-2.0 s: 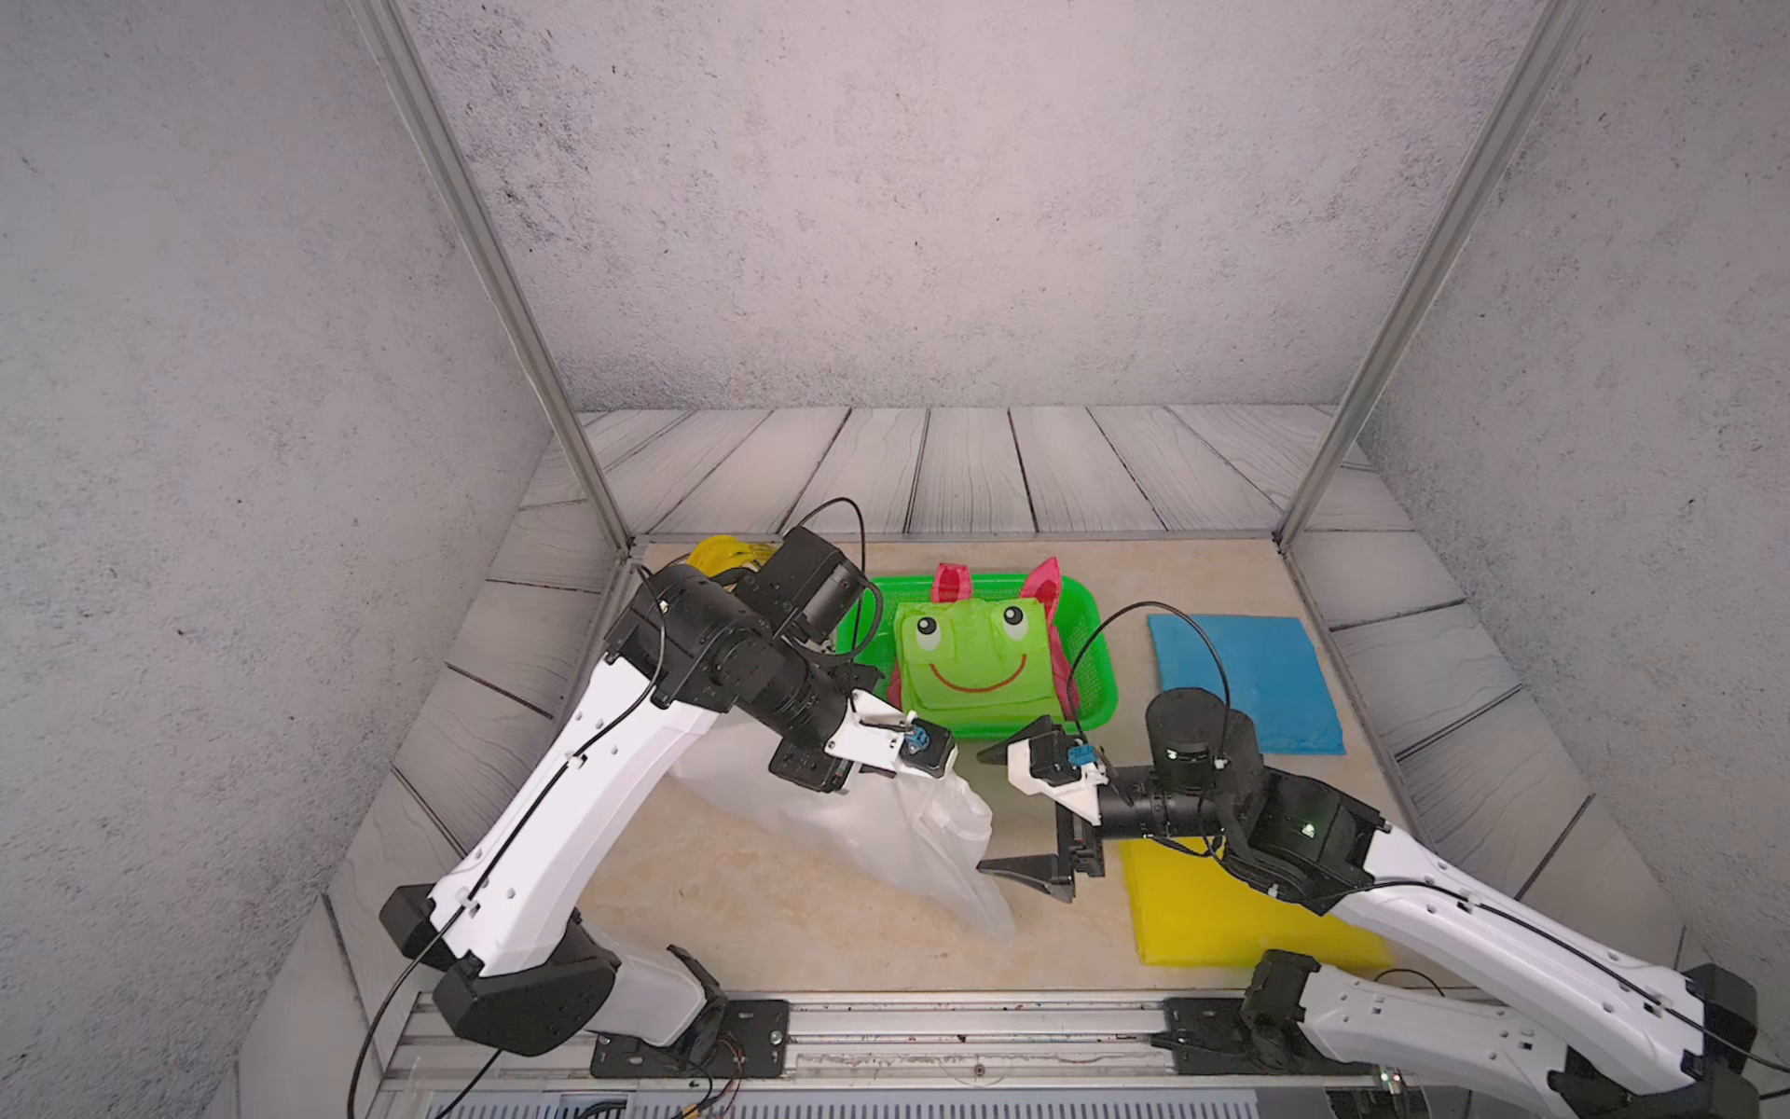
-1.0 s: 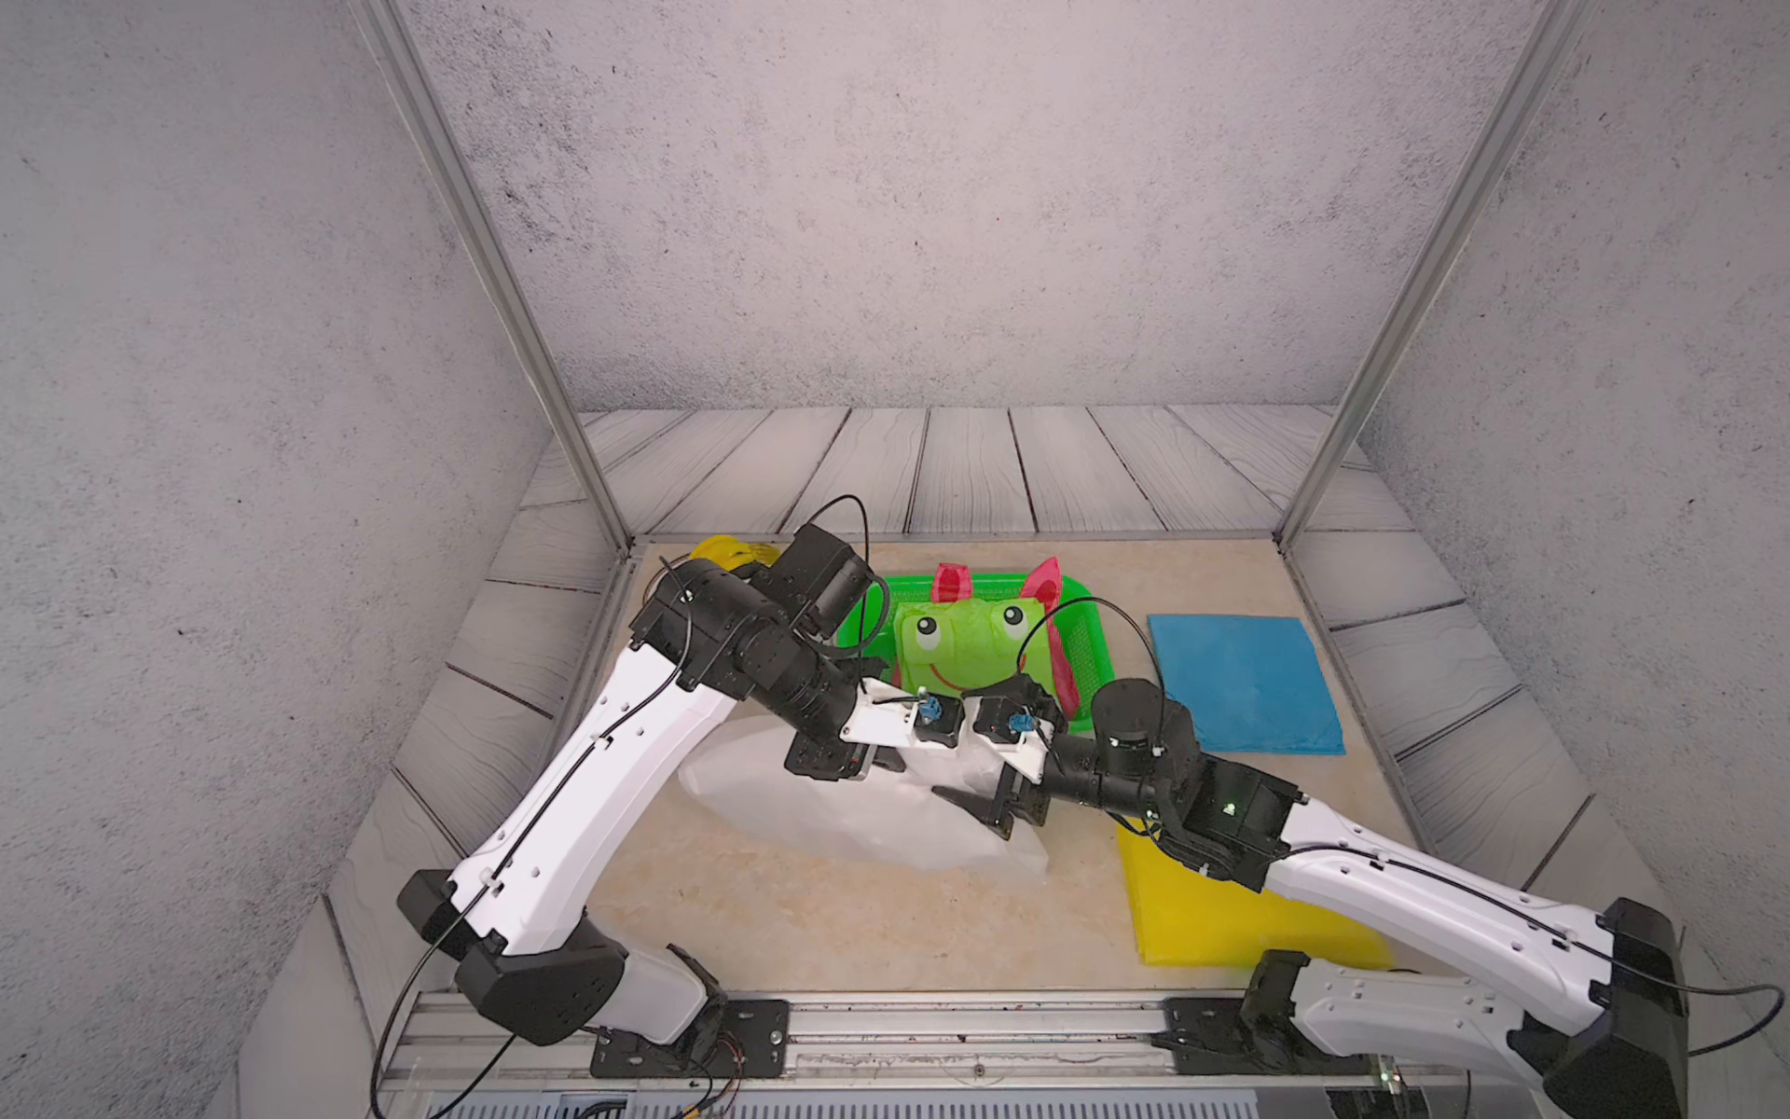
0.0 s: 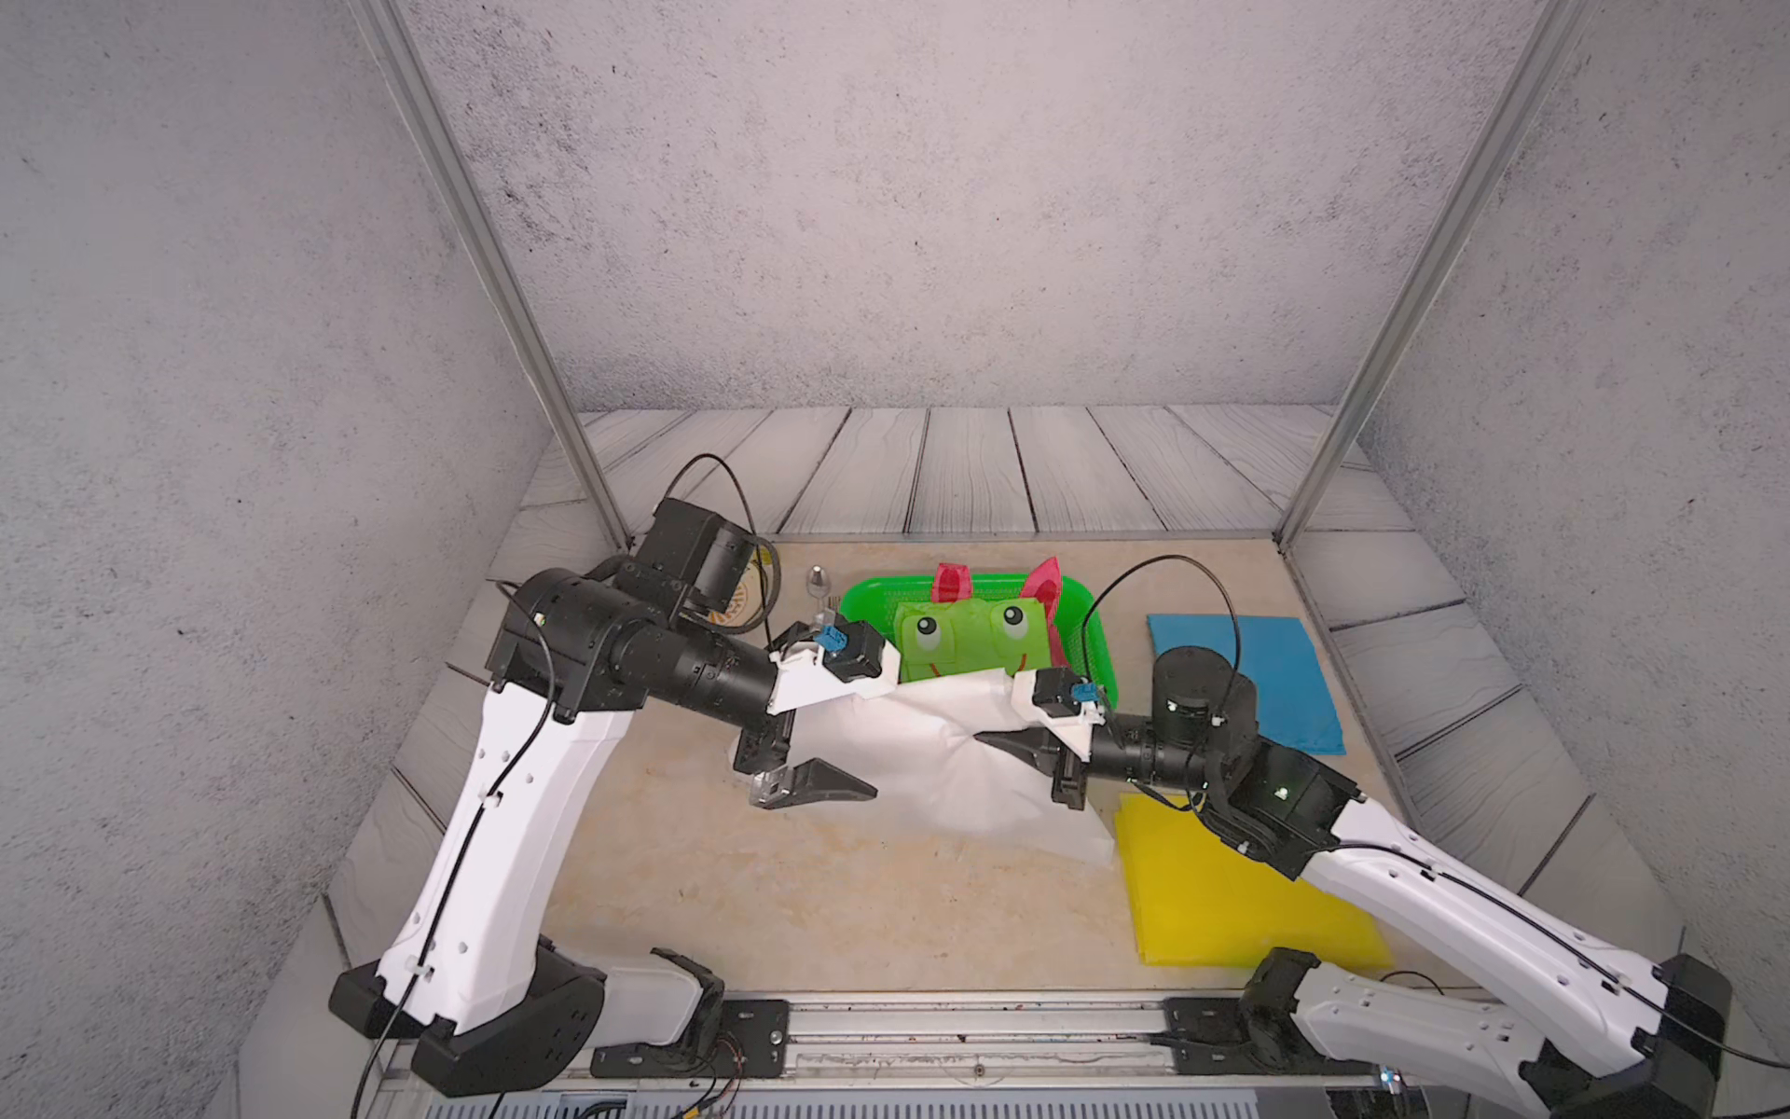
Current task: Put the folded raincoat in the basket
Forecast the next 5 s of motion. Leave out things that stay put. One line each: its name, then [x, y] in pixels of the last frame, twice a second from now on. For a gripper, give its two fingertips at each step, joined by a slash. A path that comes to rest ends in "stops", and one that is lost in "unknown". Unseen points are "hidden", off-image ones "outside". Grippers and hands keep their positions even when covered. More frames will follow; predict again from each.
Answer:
white folded raincoat: [945, 755] [1059, 732] [1116, 741] [1043, 705] [1001, 691] [993, 691] [984, 691] [980, 689] [975, 686] stops
robot's left gripper: [887, 685]/[873, 792] [875, 666]/[888, 750] [897, 644]/[914, 704] [870, 639]/[893, 684] [871, 630]/[900, 665] [859, 621]/[894, 656] [894, 643]/[916, 696] [981, 707]/[965, 775] [967, 747]/[943, 811] stops
robot's right gripper: [975, 730]/[975, 727] [1102, 701]/[1103, 699] [1098, 687]/[1098, 685] [1009, 666]/[1009, 664] [960, 623]/[955, 606] [928, 597]/[932, 540] [1066, 594]/[1135, 599] [1088, 693]/[1126, 744] [1058, 692]/[1081, 731] [1054, 707]/[1073, 735] [1039, 712]/[1059, 744]

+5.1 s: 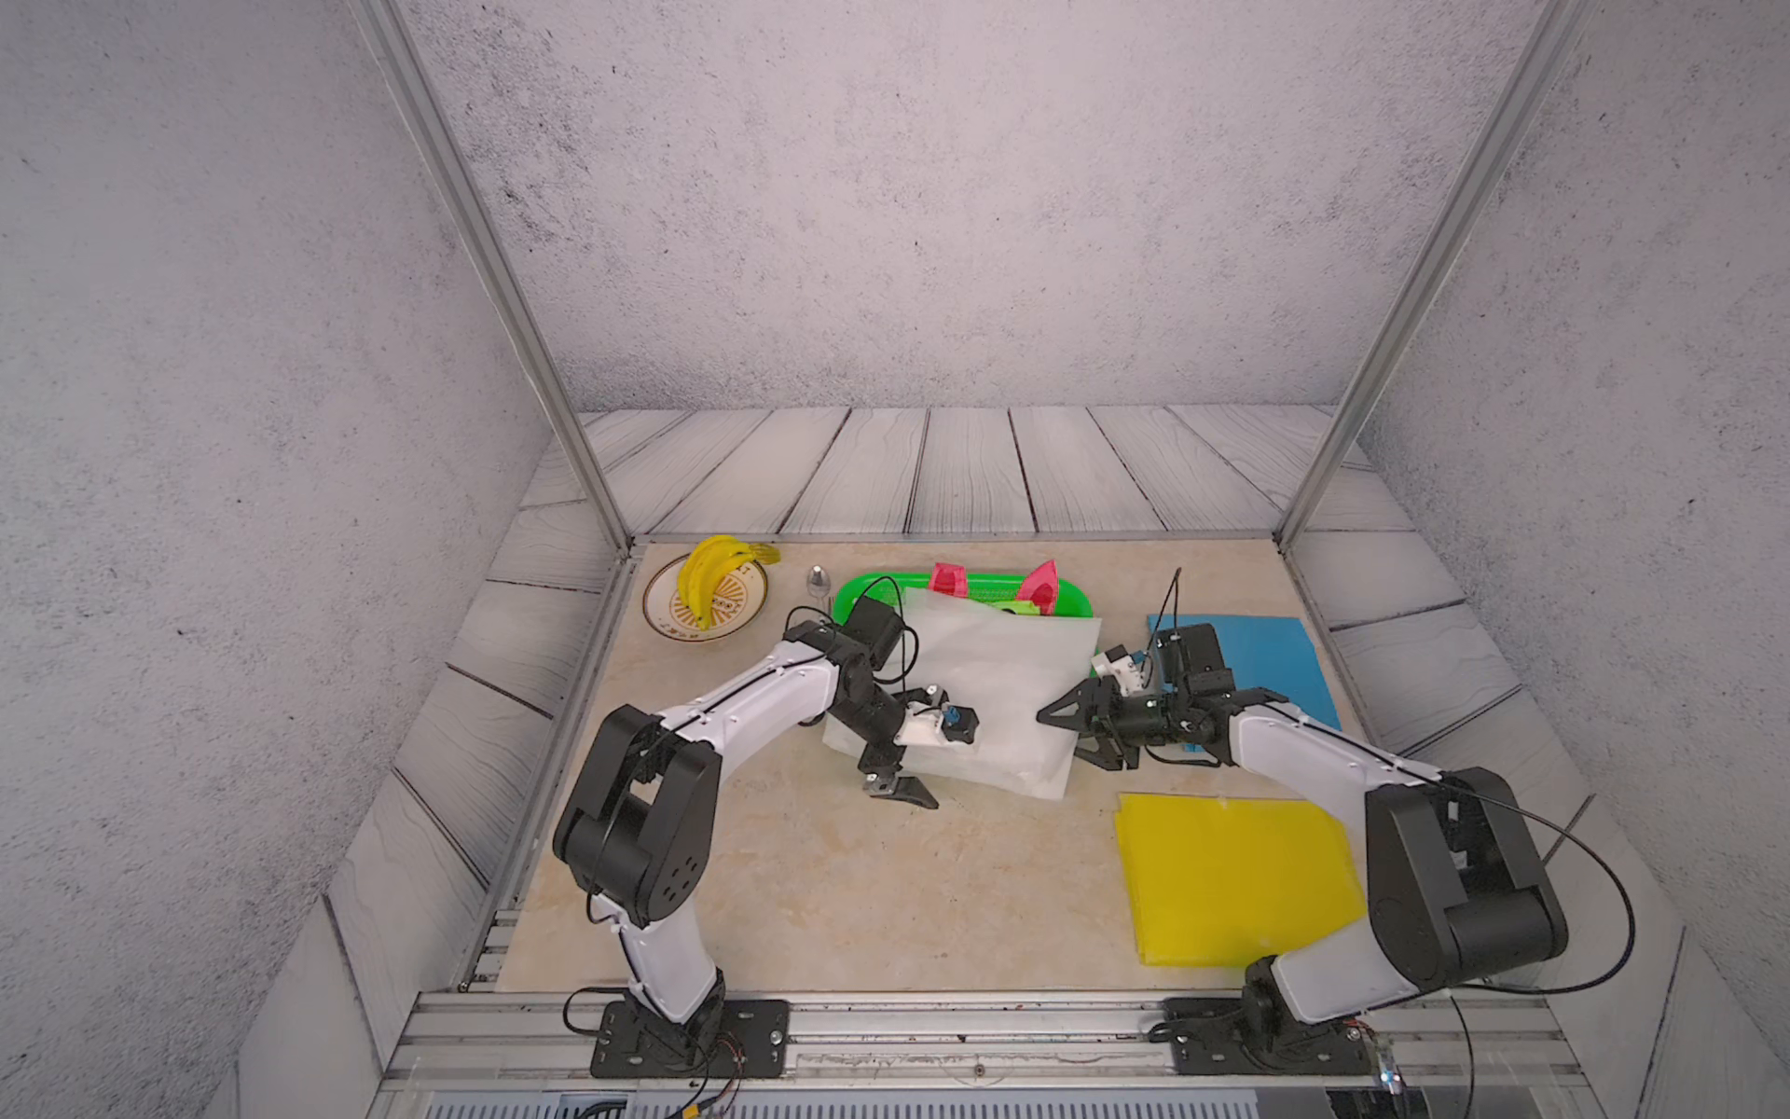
white folded raincoat: [965, 691] [971, 666] [943, 605] [932, 548] [927, 492] [937, 533] [951, 599] [959, 637] stops
robot's left gripper: [956, 739]/[935, 804] [908, 651]/[903, 719] [854, 610]/[867, 670] [819, 559]/[835, 624] [814, 534]/[828, 597] [800, 566]/[813, 628] [824, 586]/[847, 640] [857, 599]/[880, 648] [870, 629]/[881, 687] [868, 636]/[874, 700] [887, 655]/[888, 700]
robot's right gripper: [1036, 718]/[1052, 743] [1041, 663]/[1042, 665] [1003, 566]/[1004, 566] [981, 495]/[982, 496] [972, 431]/[972, 431] [975, 570]/[975, 570] [1020, 642]/[1021, 643] [1052, 684]/[1055, 685] [1072, 632]/[1097, 639] [1004, 685]/[1012, 688] [1001, 696]/[1012, 697]

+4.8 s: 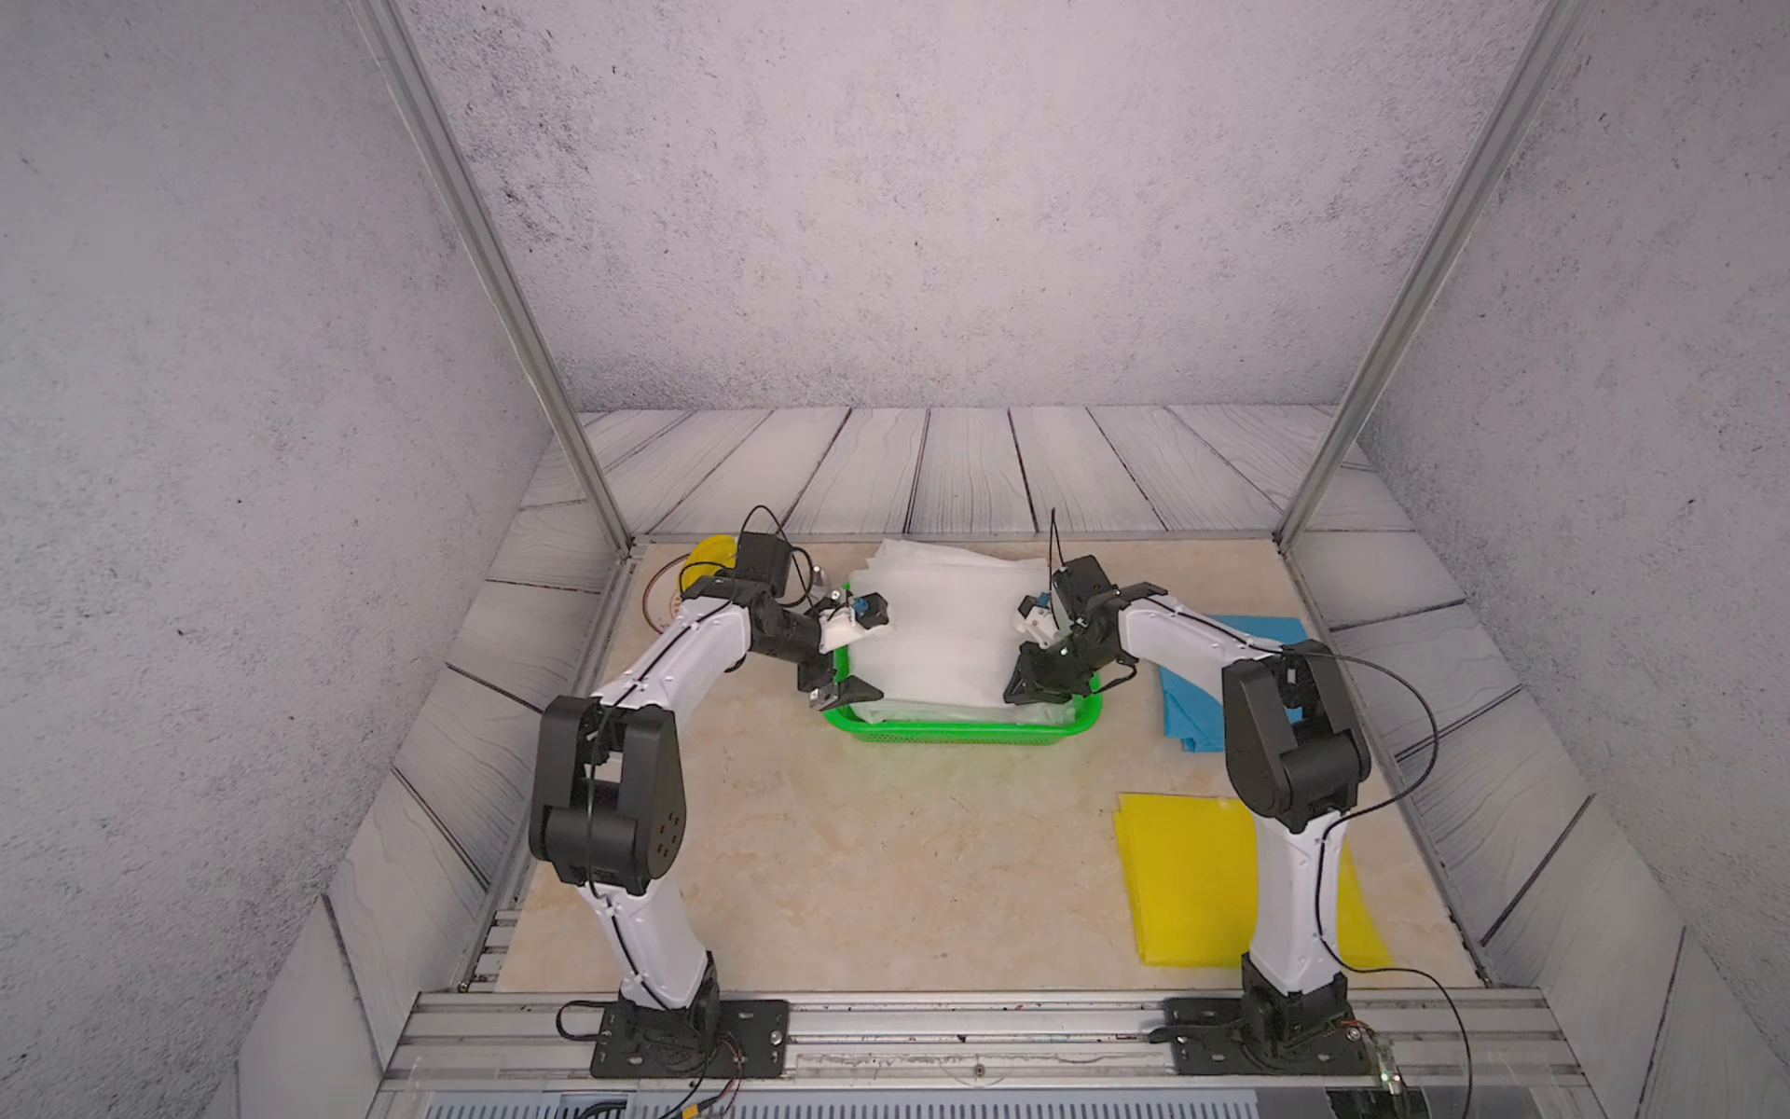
white folded raincoat: [959, 632] [957, 635] [934, 649] stops
yellow folded raincoat: [1245, 881] [1245, 881] [1245, 881] [1245, 881] [1245, 881] [1245, 881] [1245, 881] [1245, 881] [1245, 881] [1240, 879] [1122, 858]
robot's left gripper: [878, 631]/[882, 694] [881, 706]/[879, 720] [870, 725]/[864, 751] [848, 588]/[861, 641] [870, 602]/[889, 636] [865, 610]/[883, 644] [841, 561]/[868, 609] [792, 635]/[840, 668] [791, 652]/[841, 680] [792, 660]/[840, 688] [786, 679]/[835, 706]
robot's right gripper: [1005, 698]/[1014, 700] [1006, 678]/[1017, 678] [1021, 724]/[1028, 723] [989, 634]/[1006, 634] [956, 602]/[967, 605] [958, 606]/[969, 610] [1024, 587]/[1060, 590] [1122, 751]/[1172, 758] [1117, 840]/[1178, 849] [1121, 856]/[1128, 857] [1021, 836]/[1022, 836]

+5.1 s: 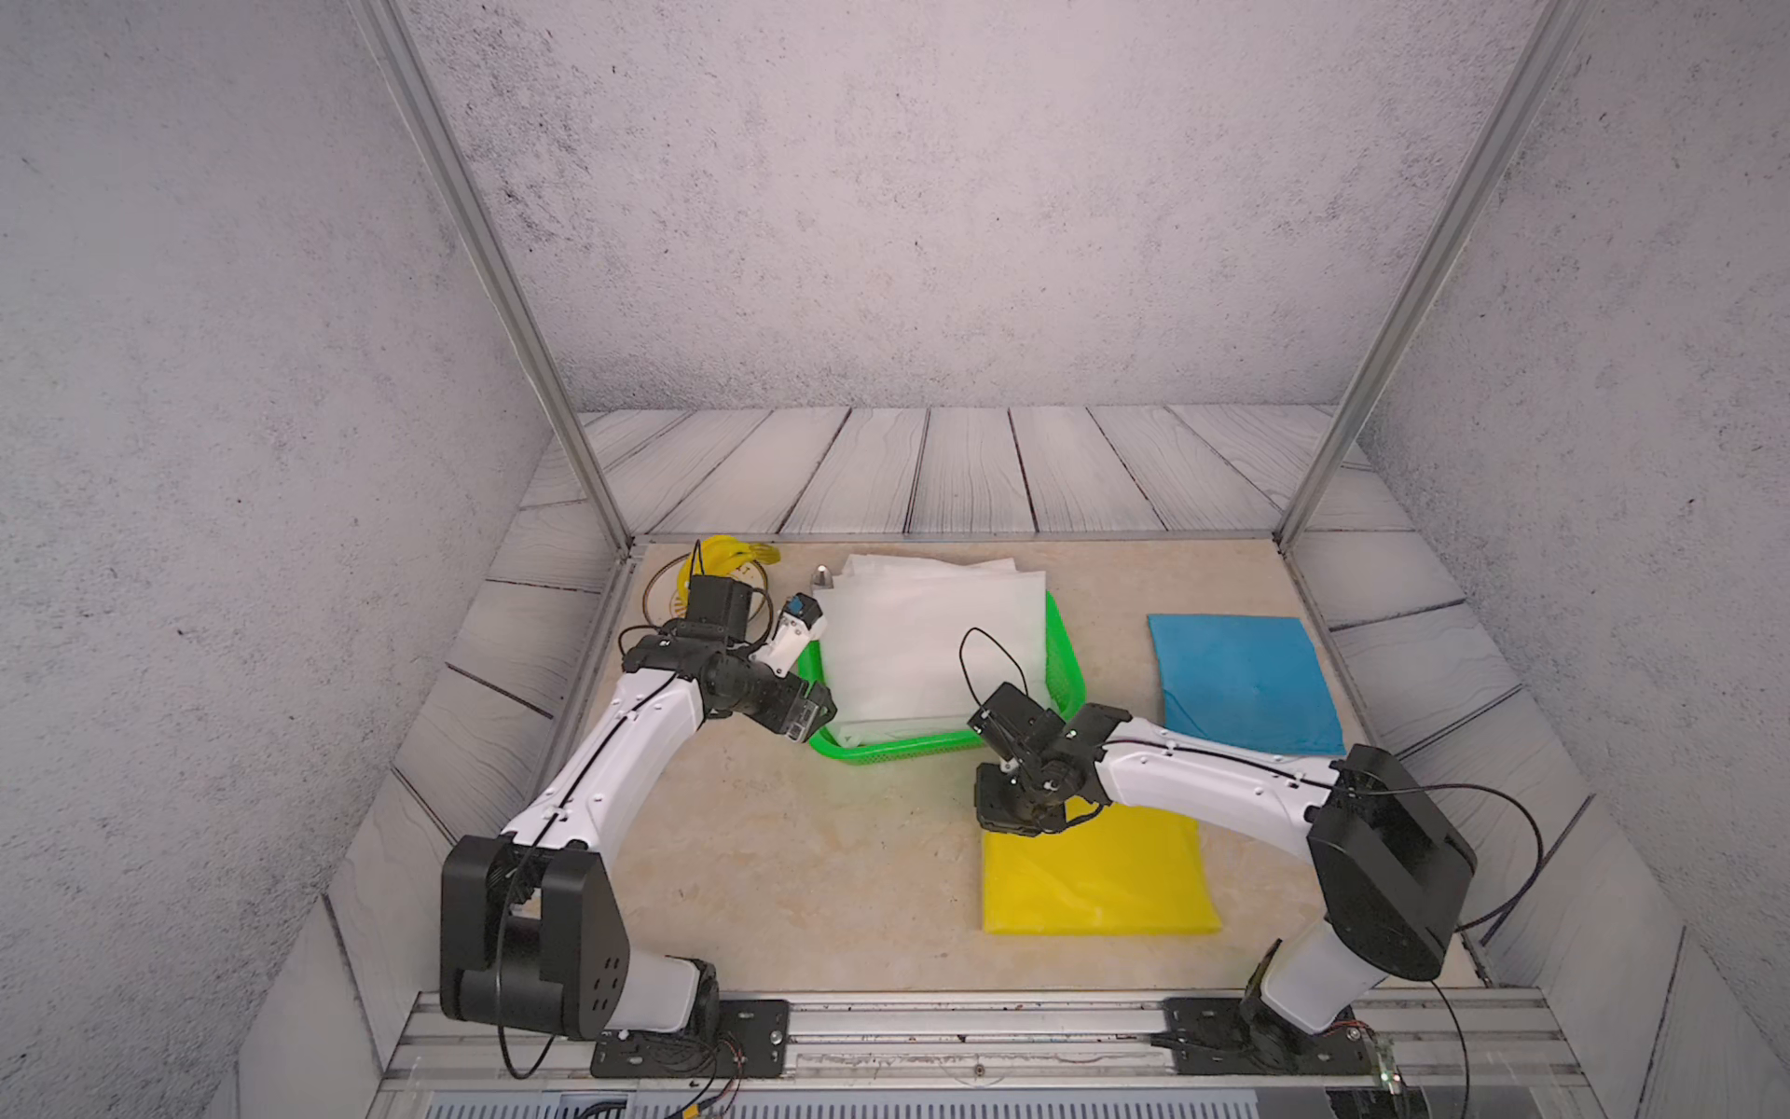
yellow folded raincoat: [1094, 853] [1063, 848] [1063, 848] [1063, 848] [1045, 848] [1001, 848] [984, 806] [982, 794] [964, 740] [947, 685] [946, 660]
robot's left gripper: [785, 686]/[833, 713] [848, 761]/[884, 791] [909, 808]/[948, 838] [945, 817]/[984, 850] [948, 813]/[981, 853] [909, 763]/[929, 814] [907, 720]/[910, 795] [921, 758]/[912, 813] [865, 730]/[865, 732] [879, 632]/[879, 634] [873, 624]/[873, 660]
robot's right gripper: [987, 818]/[997, 820] [1069, 786]/[1112, 800] [1152, 820]/[1200, 848] [1128, 818]/[1168, 840] [1124, 836]/[1125, 837] [1068, 813]/[1069, 813] [1027, 779]/[1028, 778] [1023, 773]/[1023, 772] [1007, 713]/[1007, 713] [1007, 638]/[1007, 637] [1020, 648]/[1021, 648]

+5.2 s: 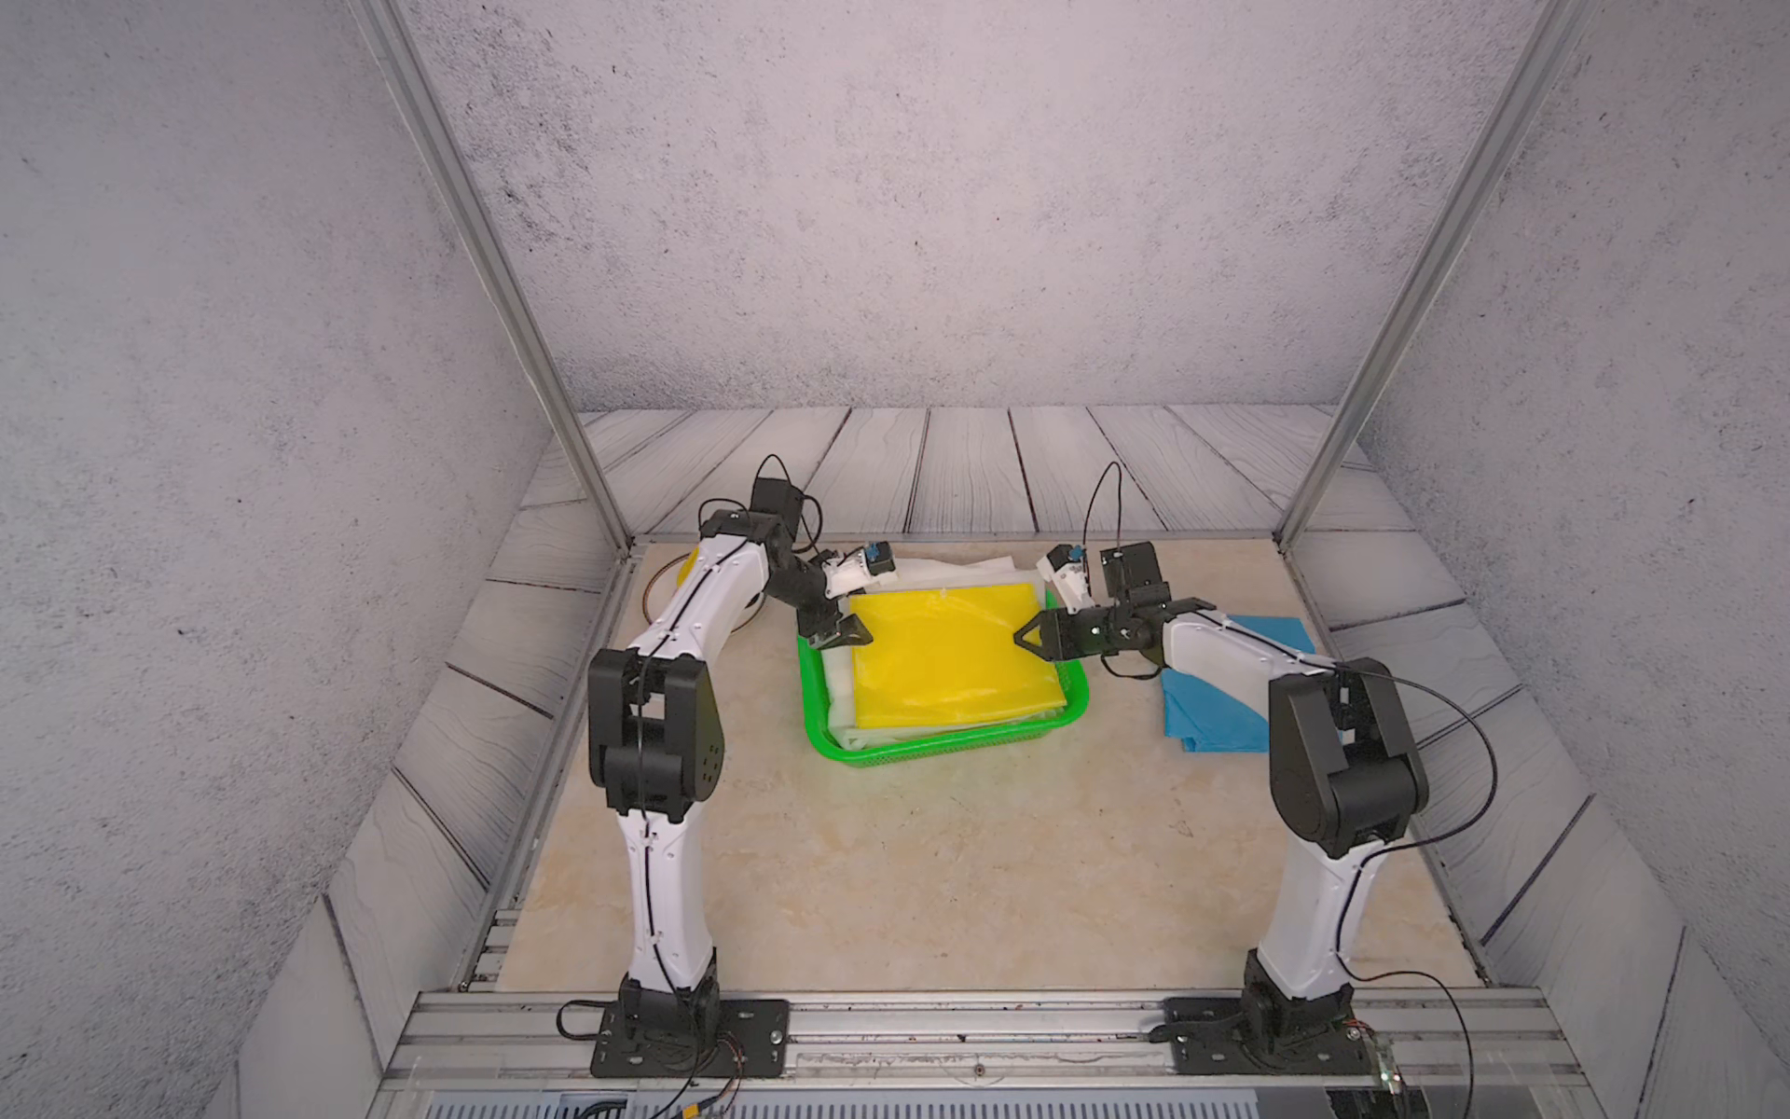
blue folded raincoat: [1242, 683] [1242, 683] [1242, 683] [1242, 683] [1242, 685] [1242, 688] [1214, 758] [1179, 792] [1145, 827] [1138, 834] [1117, 831]
robot's left gripper: [862, 595]/[869, 639] [848, 580]/[865, 633] [847, 596]/[875, 638] [748, 610]/[810, 648] [716, 629]/[783, 660] [718, 634]/[783, 665] [737, 659]/[800, 689] [747, 709]/[809, 737] [855, 755]/[901, 790] [974, 798]/[1016, 843] [1047, 837]/[1075, 910]
robot's right gripper: [1014, 638]/[1029, 636] [985, 650]/[1002, 646] [1042, 607]/[1092, 598] [1167, 688]/[1231, 690] [1176, 727]/[1230, 730] [1190, 729]/[1191, 729] [1150, 798]/[1152, 798] [1036, 880]/[1056, 881] [1081, 851]/[1138, 855] [1161, 799]/[1212, 829] [1202, 828]/[1240, 872]

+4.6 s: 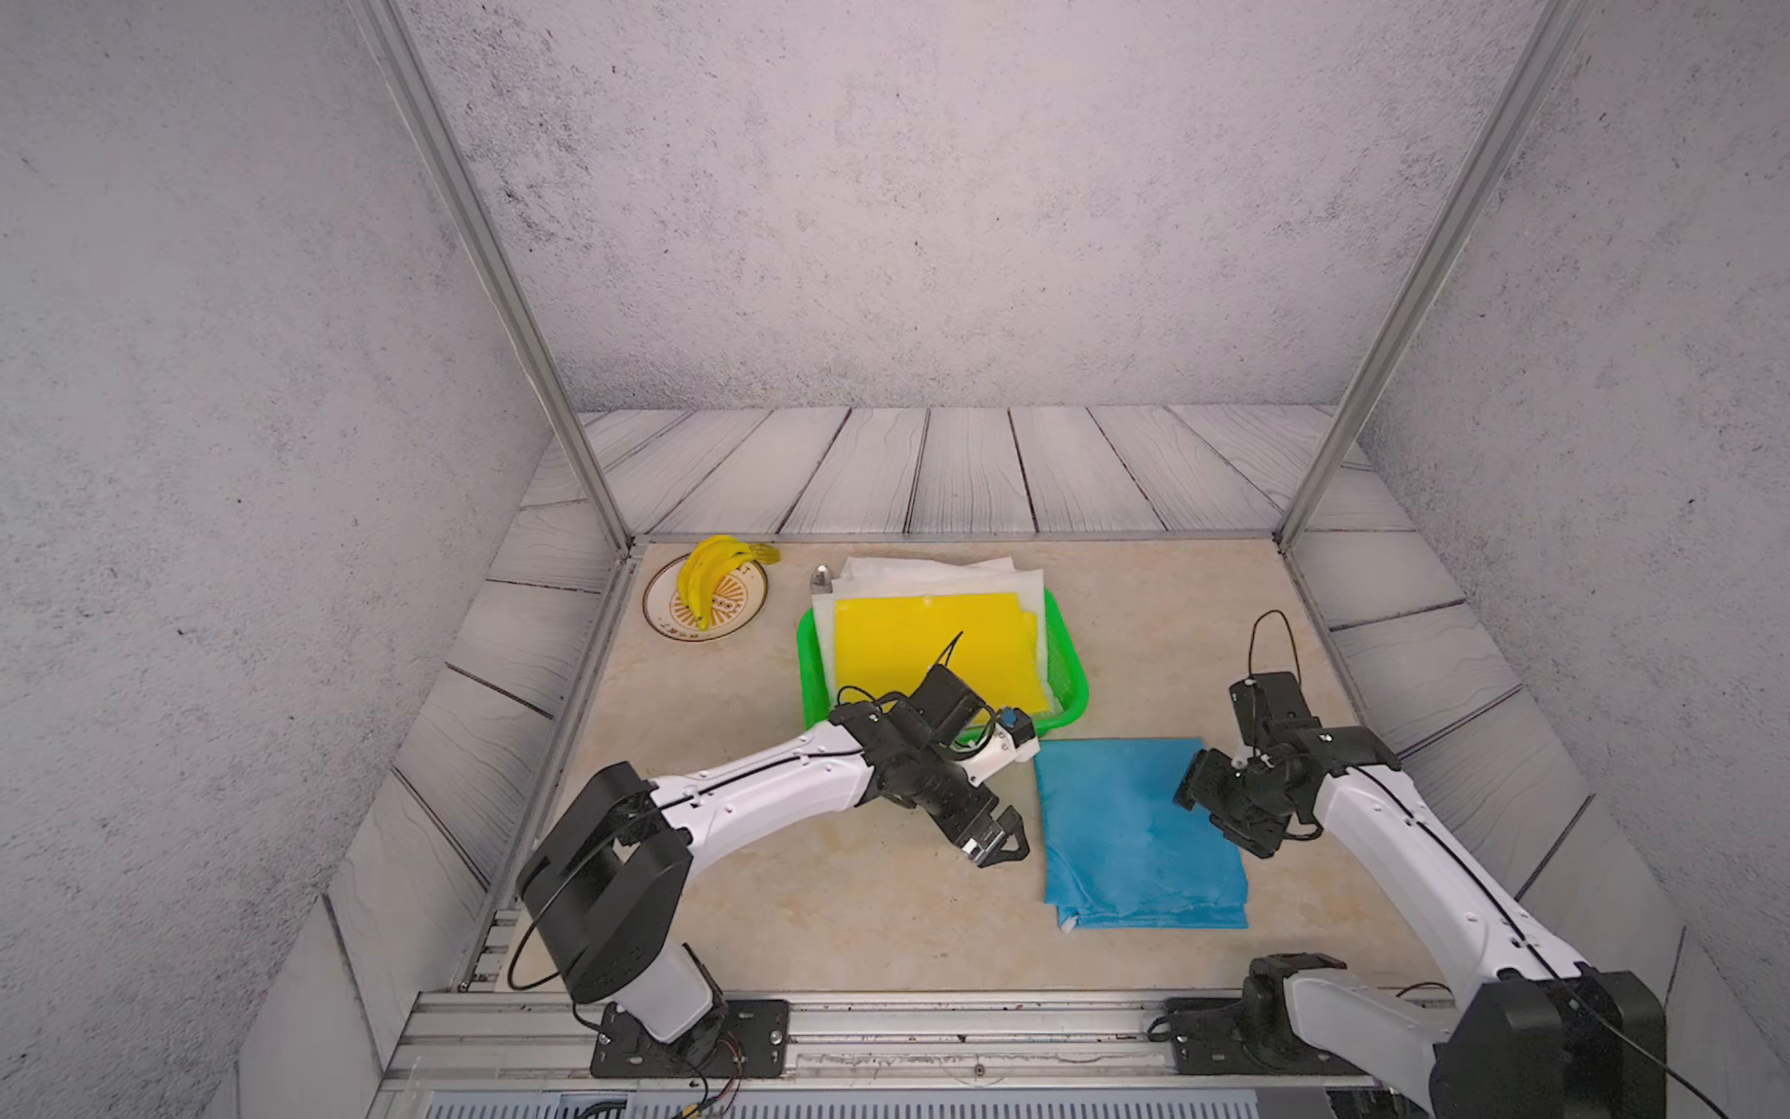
blue folded raincoat: [1138, 834] [1114, 831] [1086, 831] [1039, 851] [1031, 852] [1021, 853] [1013, 845] [1033, 827] [1040, 823] [1043, 815] [1046, 808]
robot's left gripper: [983, 805]/[1025, 851] [1053, 833]/[1078, 908] [1060, 850]/[1051, 927] [980, 881]/[966, 955] [1009, 862]/[1006, 927] [1014, 868]/[1009, 933] [953, 811]/[949, 880] [931, 810]/[931, 879] [1032, 797]/[1020, 881] [1082, 819]/[1087, 906] [1053, 815]/[1069, 868]
robot's right gripper: [1178, 800]/[1226, 832] [1197, 821]/[1233, 864] [1150, 815]/[1177, 853] [1107, 853]/[1142, 885] [1092, 870]/[1127, 898] [1093, 890]/[1106, 901] [1091, 875]/[1092, 875] [1107, 836]/[1108, 837] [1106, 822]/[1106, 823] [1111, 808]/[1112, 810] [1113, 804]/[1114, 806]

